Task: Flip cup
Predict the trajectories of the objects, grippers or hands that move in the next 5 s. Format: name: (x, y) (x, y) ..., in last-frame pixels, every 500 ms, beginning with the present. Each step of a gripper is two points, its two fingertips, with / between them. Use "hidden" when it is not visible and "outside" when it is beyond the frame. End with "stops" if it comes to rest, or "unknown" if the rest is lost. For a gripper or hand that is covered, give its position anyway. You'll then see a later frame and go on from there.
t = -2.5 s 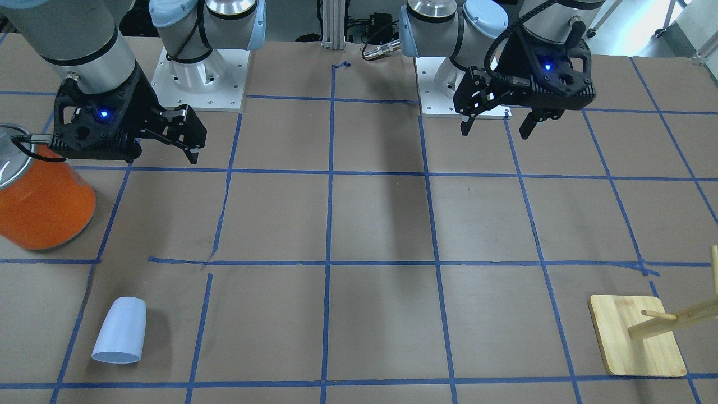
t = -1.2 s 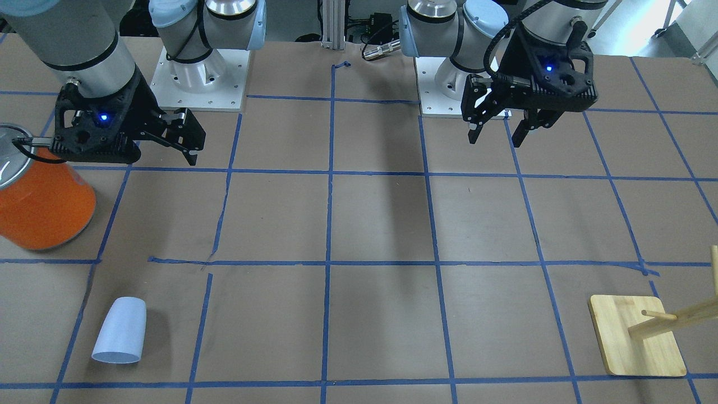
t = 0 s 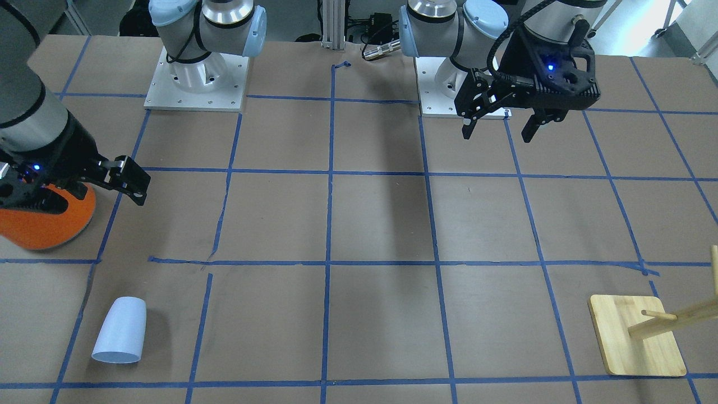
light blue cup: (120, 331) (120, 331) (120, 331) (120, 331) (120, 331) (120, 331) (135, 334) (167, 340) (236, 329) (316, 307) (354, 293)
robot's right gripper: (142, 200)/(87, 195) (153, 258)/(102, 257) (152, 283)/(102, 283) (152, 302)/(103, 302) (145, 323)/(95, 323) (148, 329)/(99, 330) (142, 330)/(102, 331) (153, 329)/(109, 338) (252, 309)/(225, 338) (323, 292)/(319, 325) (354, 277)/(358, 308)

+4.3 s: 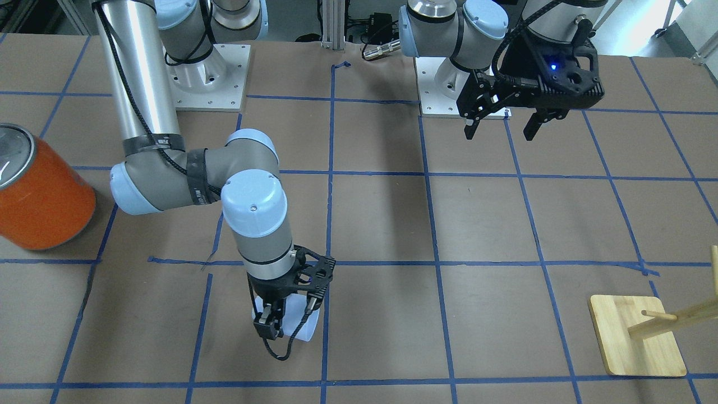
light blue cup: (293, 315) (346, 297) (360, 288) (367, 282) stops
robot's left gripper: (522, 138)/(469, 137) (522, 138)/(468, 137) (522, 138)/(468, 137) (522, 137)/(468, 136) (521, 137)/(468, 135) (521, 137)/(467, 136) (508, 153)/(460, 149) (469, 209)/(431, 202) (433, 254)/(403, 247) (414, 268)/(387, 262) (402, 272)/(377, 266)
robot's right gripper: (294, 298)/(280, 331) (344, 283)/(346, 315) (360, 272)/(365, 303) (363, 268)/(367, 299) (363, 262)/(368, 300) (346, 252)/(338, 291) (321, 248)/(283, 277) (242, 234)/(186, 240) (193, 195)/(137, 188) (179, 178)/(123, 169) (180, 176)/(123, 167)

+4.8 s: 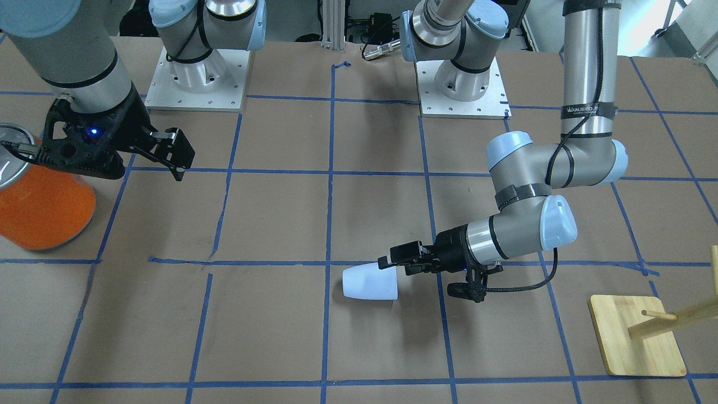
light blue cup: (370, 281) (370, 281) (370, 281) (379, 286) (427, 297) (474, 309) (505, 317) (515, 319) (518, 318) stops
robot's left gripper: (403, 269)/(378, 263) (394, 275)/(372, 269) (384, 275)/(367, 271) (373, 276)/(370, 275) (387, 279)/(385, 278) (451, 297)/(448, 297) (498, 308)/(494, 308) (507, 310)/(503, 309) (529, 309)/(499, 302) (537, 268)/(487, 260) (528, 179)/(473, 170)
robot's right gripper: (179, 176)/(122, 167) (182, 175)/(125, 166) (190, 174)/(134, 167) (193, 174)/(138, 167) stops

